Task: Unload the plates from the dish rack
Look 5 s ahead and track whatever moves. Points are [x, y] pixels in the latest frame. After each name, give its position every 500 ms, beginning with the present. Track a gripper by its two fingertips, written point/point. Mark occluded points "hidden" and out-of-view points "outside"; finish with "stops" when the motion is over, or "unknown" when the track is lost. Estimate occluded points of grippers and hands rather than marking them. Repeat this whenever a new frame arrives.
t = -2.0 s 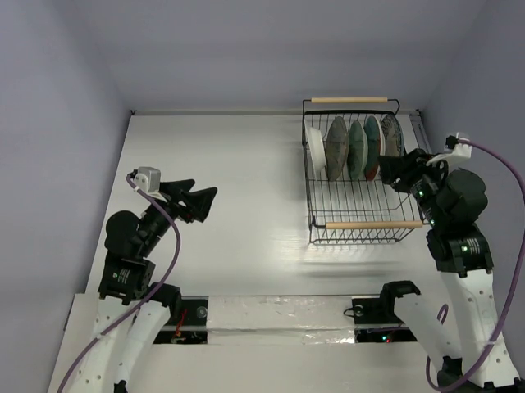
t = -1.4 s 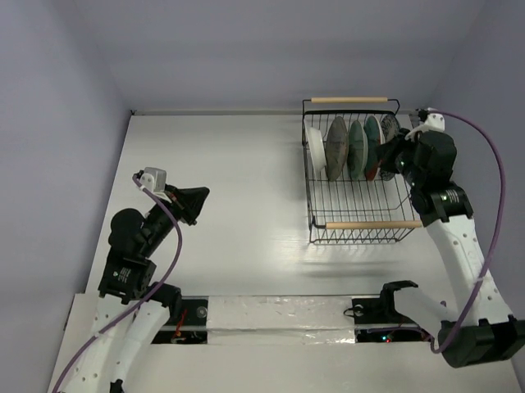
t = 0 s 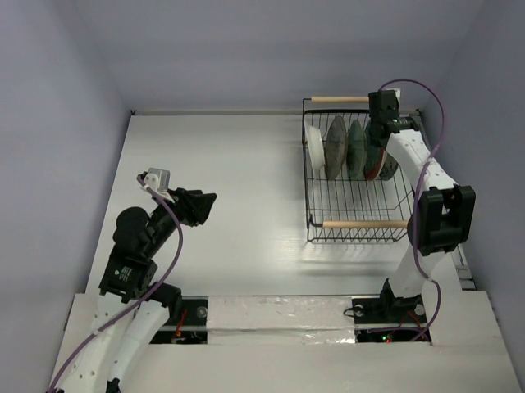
red and teal plate: [375, 149] [376, 147] [393, 119] [280, 110] [203, 165] [194, 185] [199, 189] stops
left gripper: [202, 192]/[216, 195] [202, 192]/[217, 196] [203, 192]/[217, 196] [194, 192]/[209, 196] [185, 192]/[200, 194] [184, 192]/[199, 194] [186, 192]/[201, 194] [186, 192]/[201, 194] [192, 192]/[196, 194] [189, 192]/[199, 194] [187, 192]/[200, 194]
right gripper: [371, 141]/[378, 142] [371, 138]/[377, 140] [393, 119]/[396, 123] [300, 111]/[303, 116] [222, 161]/[225, 165] [212, 181]/[215, 183] [217, 183]/[222, 187] [220, 185]/[231, 190] [254, 124]/[264, 143] [342, 135]/[356, 142] [349, 140]/[362, 143]

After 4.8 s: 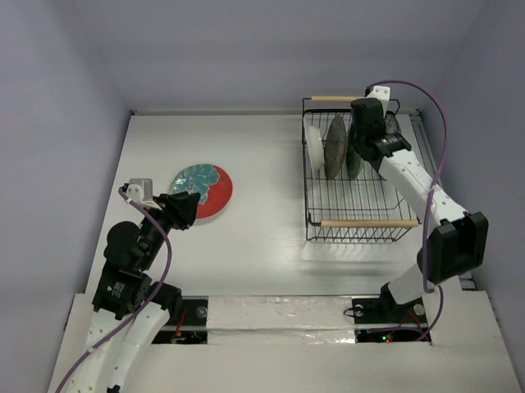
green flower plate: [355, 149] [355, 149] [355, 149] [363, 147] [380, 125] [320, 135] [224, 163] [200, 180] [200, 187] stops
right gripper: [349, 139]/[363, 142] [350, 142]/[362, 144] [353, 144]/[358, 146] [361, 139]/[366, 141] [384, 129]/[388, 132] [332, 136]/[335, 140] [245, 155]/[248, 159] [220, 174]/[224, 177] [218, 180]/[225, 184] [215, 181]/[229, 186] [219, 184]/[233, 188]

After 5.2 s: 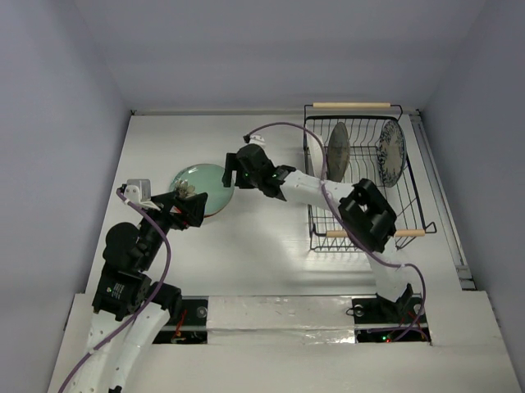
grey reindeer plate: [338, 155] [338, 155] [338, 155] [338, 155] [341, 151] [358, 128] [320, 102] [243, 145] [205, 166] [204, 178] [202, 185]
left gripper: [178, 192]/[207, 194] [189, 192]/[198, 194] [185, 192]/[199, 193] stops
right gripper: [223, 183]/[236, 187] [308, 145]/[316, 152] [328, 147]/[341, 151] [331, 149]/[340, 151] [336, 146]/[341, 147] [359, 131]/[362, 134] [339, 107]/[342, 112] [264, 141]/[268, 146] [226, 162]/[229, 165] [224, 172]/[227, 175] [222, 179]/[225, 182]

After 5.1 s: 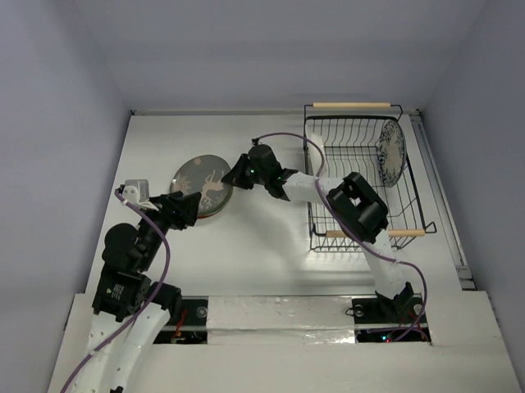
blue floral rimmed plate: [391, 153] [391, 153] [391, 153] [391, 153] [391, 153] [391, 153] [391, 153] [391, 153] [393, 153] [393, 148] [386, 136]
right gripper: [221, 180]/[225, 183] [216, 184]/[230, 189] [219, 188]/[231, 190] [267, 166]/[275, 173] [371, 141]/[384, 151] [380, 148]/[395, 149] [380, 144]/[394, 145] [381, 145]/[390, 146] [385, 145]/[391, 146] [392, 144]/[397, 146] [400, 140]/[404, 143]

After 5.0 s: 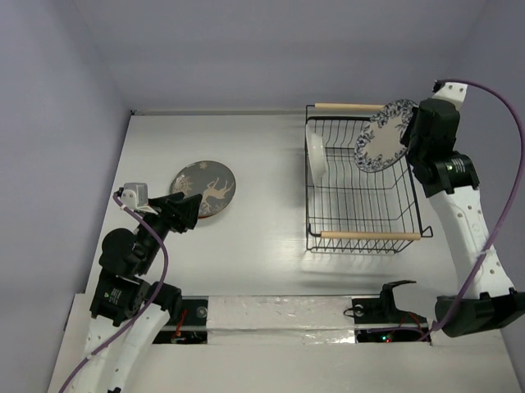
blue floral rimmed plate: [386, 136] [371, 153] [372, 142] [294, 134] [219, 172] [205, 186] stops
right gripper: [400, 140]/[404, 143] [391, 155]/[394, 158] [399, 151]/[402, 156] [329, 124]/[332, 129] [244, 153]/[248, 157] [230, 168]/[233, 171] [224, 173]/[231, 176] [220, 172]/[235, 178] [244, 158]/[250, 167] [291, 131]/[298, 148] [297, 150]/[311, 154]

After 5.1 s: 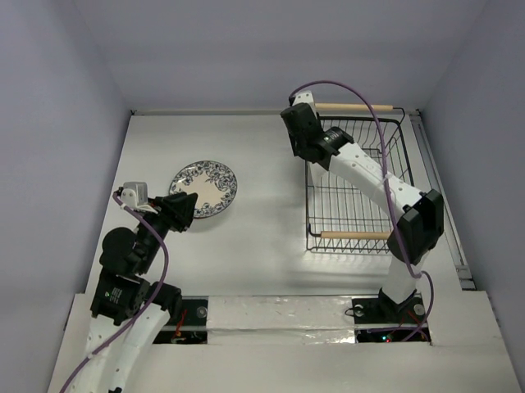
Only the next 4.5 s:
white deep plate: [317, 155] [317, 155] [318, 155] [320, 155] [335, 144] [343, 126] [296, 132] [209, 181] [201, 176] [200, 181]
right gripper: [298, 154]/[313, 156] [304, 153]/[315, 154] [310, 151]/[316, 151] [312, 151]/[317, 151] [332, 145]/[337, 146] [355, 130]/[358, 135] [318, 130]/[322, 135] [231, 169]/[234, 172] [224, 167]/[227, 170] [222, 173]/[231, 179]

